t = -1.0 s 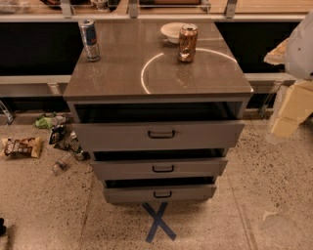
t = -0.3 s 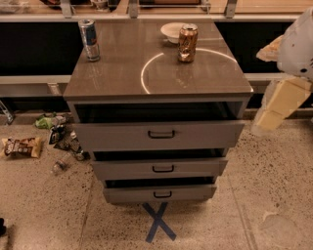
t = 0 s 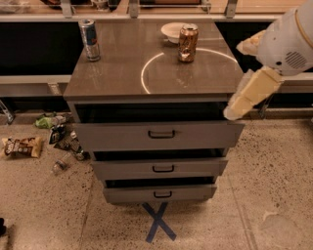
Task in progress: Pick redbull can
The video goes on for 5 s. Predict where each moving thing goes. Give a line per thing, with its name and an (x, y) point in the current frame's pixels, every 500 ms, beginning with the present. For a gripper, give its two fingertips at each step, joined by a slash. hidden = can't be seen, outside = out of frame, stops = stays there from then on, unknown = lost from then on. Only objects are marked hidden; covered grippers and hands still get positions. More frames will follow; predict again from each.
robot gripper: (229, 115)/(239, 48) (194, 103)/(214, 48) (160, 97)/(190, 52) (158, 89)/(192, 46) (154, 86)/(190, 43) (144, 78)/(180, 40) (132, 70)/(170, 37) (120, 62)/(160, 35) (116, 60)/(156, 34) (112, 59)/(152, 34) (105, 57)/(145, 35)

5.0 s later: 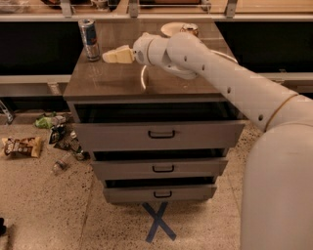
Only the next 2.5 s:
robot gripper: (105, 57)/(145, 35) (95, 54)/(134, 32) (86, 51)/(123, 29) (77, 50)/(113, 27) (70, 51)/(105, 27) (70, 46)/(91, 30)

